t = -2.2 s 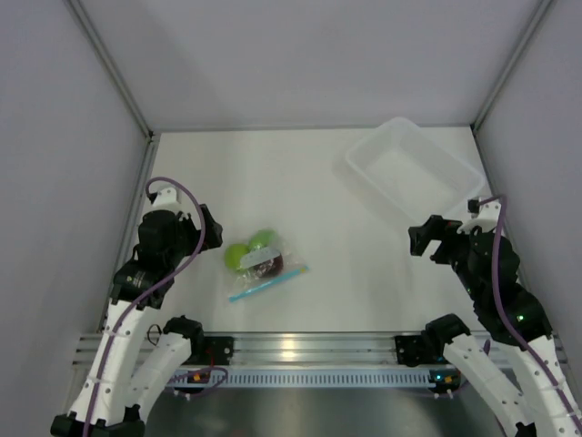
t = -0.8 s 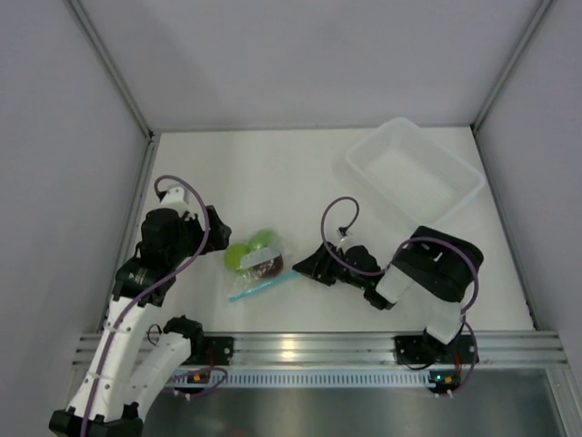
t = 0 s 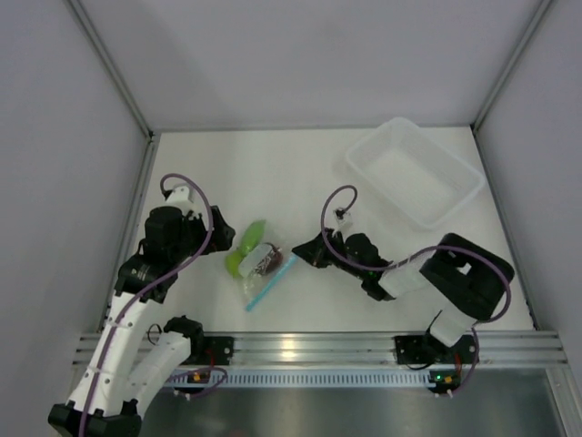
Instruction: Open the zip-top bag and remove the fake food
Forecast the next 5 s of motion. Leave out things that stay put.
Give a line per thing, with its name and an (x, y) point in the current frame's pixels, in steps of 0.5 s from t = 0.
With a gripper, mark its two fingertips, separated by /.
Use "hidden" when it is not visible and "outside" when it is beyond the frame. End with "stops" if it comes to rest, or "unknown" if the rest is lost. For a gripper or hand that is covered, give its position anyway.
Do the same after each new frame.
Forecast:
clear zip-top bag with blue seal: (260, 263) (290, 236) (320, 266) (325, 265) (326, 266) (323, 263) (318, 258) (312, 255) (314, 255) (325, 257) (333, 258)
dark red fake apple: (266, 259) (293, 236) (320, 264) (325, 264) (325, 265) (325, 260) (323, 255) (321, 252) (326, 249) (334, 253) (338, 257)
round green fake apple: (238, 263) hidden (322, 275) hidden hidden hidden hidden hidden hidden hidden hidden
elongated green fake vegetable: (252, 238) (279, 215) (308, 247) (304, 250) (301, 257) (298, 262) (295, 263) (291, 262) (296, 265) (305, 267) (310, 266)
robot's left gripper: (203, 235)/(233, 231) (230, 188)/(258, 190) (305, 203)/(314, 231) (322, 211)/(324, 245) (333, 235)/(331, 250) (331, 246)/(331, 246) (328, 236)/(328, 236) (324, 237)/(324, 237) (320, 234)/(320, 234) (322, 229)/(323, 245) (322, 232)/(322, 243)
robot's right gripper: (293, 249)/(294, 249) (301, 225)/(302, 224) (324, 248)/(325, 247) (331, 253)/(332, 251) (328, 247)/(328, 245) (331, 248)/(331, 246) (336, 260)/(343, 243) (330, 245)/(338, 230) (329, 236)/(329, 235) (328, 237)/(329, 236) (334, 243)/(334, 242)

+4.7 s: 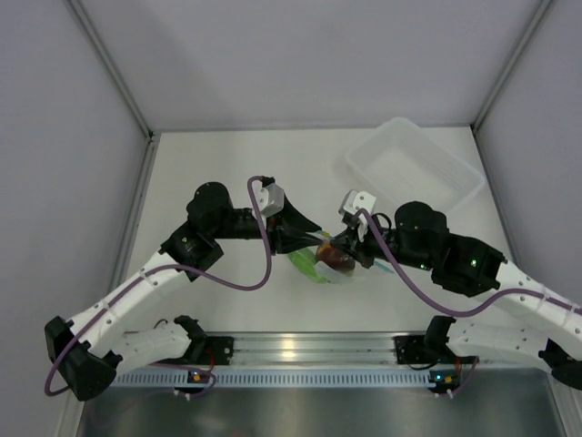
clear zip-top bag with blue seal: (330, 258) (335, 259) (334, 258) (330, 259) (328, 263) (329, 269) (334, 272) (333, 269) (330, 262) (331, 240) (317, 228)
dark red fake apple: (336, 257) (341, 257) (341, 256) (339, 257) (336, 260) (334, 265) (337, 270) (336, 268) (331, 261) (326, 240) (314, 228)
round green fake apple: hidden hidden hidden hidden hidden hidden (342, 281) (340, 278) (337, 273) (343, 260) (326, 251)
elongated green fake vegetable: (307, 265) (312, 266) (312, 265) (309, 266) (307, 273) (306, 280) (307, 277) (306, 273) (303, 263) (309, 241) (298, 238)
robot's left gripper: (322, 230)/(322, 241) (324, 235)/(324, 246) (325, 238)/(324, 247) (324, 243)/(324, 243) (324, 244)/(324, 244) (324, 249)/(324, 249) (324, 248)/(324, 248) (323, 248)/(323, 248) (321, 235)/(321, 235) (312, 203)/(312, 203) (299, 189)/(299, 189)
robot's right gripper: (330, 241)/(331, 240) (335, 243)/(335, 242) (334, 242)/(334, 241) (332, 243)/(332, 243) (327, 250)/(331, 239) (316, 245)/(320, 233) (318, 244)/(319, 241) (321, 245)/(321, 242) (327, 244)/(328, 242) (347, 246)/(348, 244) (352, 257)/(353, 256)

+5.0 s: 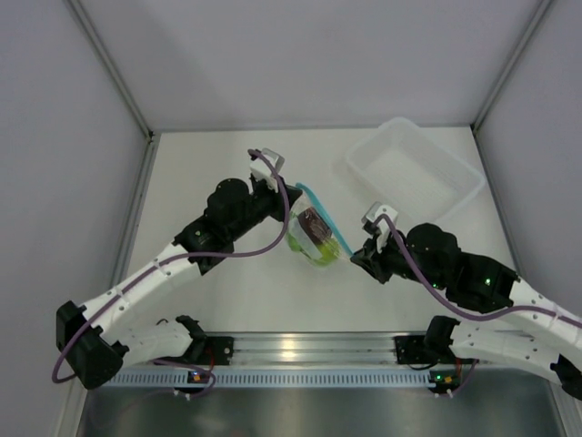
clear zip-top bag with blue seal: (316, 228) (318, 246) (326, 258) (334, 266) (335, 268) (332, 263) (326, 245) (330, 235) (329, 234) (326, 232) (315, 232)
dark red fake apple: (314, 228) (323, 243) (332, 256) (337, 265) (337, 268) (334, 264) (328, 241) (333, 231) (333, 231) (336, 224) (322, 225)
round green fake apple: (326, 251) hidden hidden hidden (339, 277) hidden (327, 259) (328, 255) (327, 255) (320, 249) (301, 246)
elongated green fake vegetable: (298, 238) (297, 254) (304, 267) (309, 270) (309, 272) (305, 267) (321, 230) (326, 235) (325, 235) (317, 225) (307, 219)
robot's left gripper: (299, 189)/(299, 189) (316, 228)/(316, 228) (324, 240)/(324, 240) (328, 244)/(328, 244) (329, 246)/(329, 246) (329, 241)/(329, 241) (330, 202)/(334, 208) (304, 194)/(322, 205) (309, 208)/(326, 218) (301, 208)/(301, 208) (291, 204)/(291, 204)
robot's right gripper: (352, 257)/(353, 256) (350, 264)/(353, 260) (355, 257)/(364, 247) (352, 247)/(363, 237) (345, 252)/(356, 241) (345, 251)/(346, 251) (336, 237)/(336, 237) (341, 224)/(341, 224) (342, 223)/(342, 223) (355, 220)/(356, 220) (350, 227)/(350, 227)

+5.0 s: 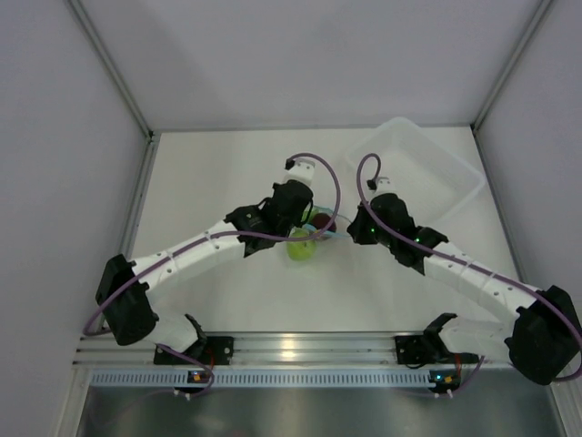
clear zip-top bag with blue seal: (315, 232) (315, 236) (314, 239) (309, 243) (303, 246) (295, 248) (294, 247) (294, 246) (293, 242) (295, 239) (299, 238)
dark red fake apple: (322, 225) (323, 232) (323, 237) (321, 237) (315, 239) (309, 239) (306, 239) (306, 238) (313, 236) (334, 229) (396, 180)
round green fake apple: (301, 246) (299, 249) (298, 252) (295, 256) (289, 258) (283, 259) (284, 258) stops
robot's left gripper: (291, 205)/(291, 205) (311, 212)/(311, 212) (315, 211)/(315, 211) (306, 220)/(306, 220) (301, 223)/(301, 223) (292, 226)/(292, 226) (289, 229)/(289, 229) (290, 230)/(290, 230) (286, 224)/(286, 224) (287, 225)/(287, 225) (291, 227)/(291, 227)
robot's right gripper: (349, 228)/(350, 228) (348, 230)/(354, 229) (331, 230)/(340, 231) (319, 233)/(336, 237) (303, 232)/(323, 237) (291, 236)/(313, 242) (289, 234)/(311, 240) (292, 233)/(312, 237) (300, 236)/(321, 235) (318, 228)/(341, 225) (389, 172)/(412, 178)

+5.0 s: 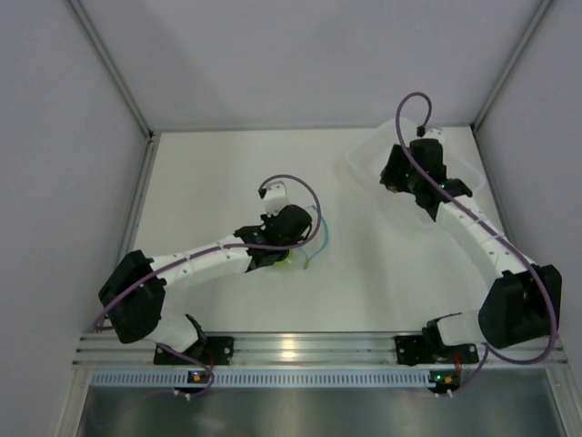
clear zip-top bag with blue seal: (298, 239) (308, 233) (311, 228) (320, 228) (322, 233) (322, 237) (320, 240) (316, 243) (318, 244) stops
dark red fake apple: (395, 180) (411, 176) (409, 182) stops
round green fake apple: (283, 254) (296, 252) (297, 246) (313, 250) (319, 256) (319, 258) (320, 258) (317, 259) (321, 259) (328, 261) (332, 263)
elongated green fake vegetable: hidden (306, 225) (308, 222) (318, 224) (321, 229) (319, 233) (318, 236) (316, 236) (318, 237) (321, 242) (322, 246)
robot's left gripper: (291, 227)/(291, 227) (303, 216)/(303, 216) (306, 205)/(306, 205) (310, 209)/(310, 209) (312, 216)/(312, 216) (310, 219)/(310, 219) (306, 221)/(306, 221) (302, 225)/(302, 225) (299, 230)/(299, 230) (293, 230)/(293, 230) (291, 227)/(291, 227)
robot's right gripper: (385, 174)/(409, 180) (408, 167)/(430, 174) (402, 170)/(431, 179) (375, 176)/(391, 179) (325, 219)/(333, 217) (318, 223)/(327, 223) (305, 227)/(320, 230) (298, 236)/(318, 241) (302, 233)/(316, 236) (302, 236)/(317, 236) (306, 236)/(321, 233)

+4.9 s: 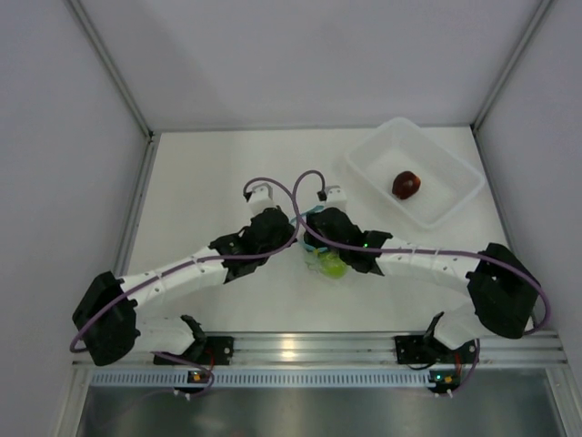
clear zip-top bag with blue seal: (323, 246) (315, 241) (308, 237) (321, 246) (323, 244) (326, 242) (327, 236) (328, 242) (328, 248) stops
round green fake apple: (333, 264) (326, 258) (320, 253) (333, 260) (334, 258) (335, 255) (336, 245) (337, 254) (337, 262) stops
elongated green fake vegetable: (323, 247) (317, 245) (311, 242) (315, 248) (317, 246) (320, 243) (321, 238) (321, 245) (320, 252) stops
robot's left gripper: (291, 228)/(291, 228) (288, 228)/(288, 228) (281, 226)/(281, 226) (286, 230)/(286, 230) (296, 232)/(296, 232) (308, 240)/(308, 240) (309, 242)/(309, 242) (299, 238)/(299, 238) (294, 237)/(294, 237) (300, 236)/(300, 236) (295, 239)/(295, 239)
robot's right gripper: (306, 237)/(321, 234) (293, 231)/(307, 226) (286, 231)/(301, 225) (297, 244)/(311, 235) (300, 243)/(312, 232) (310, 227)/(326, 224) (311, 222)/(327, 222) (310, 232)/(326, 230) (304, 254)/(318, 247) (309, 256)/(321, 245) (308, 249)/(322, 243)

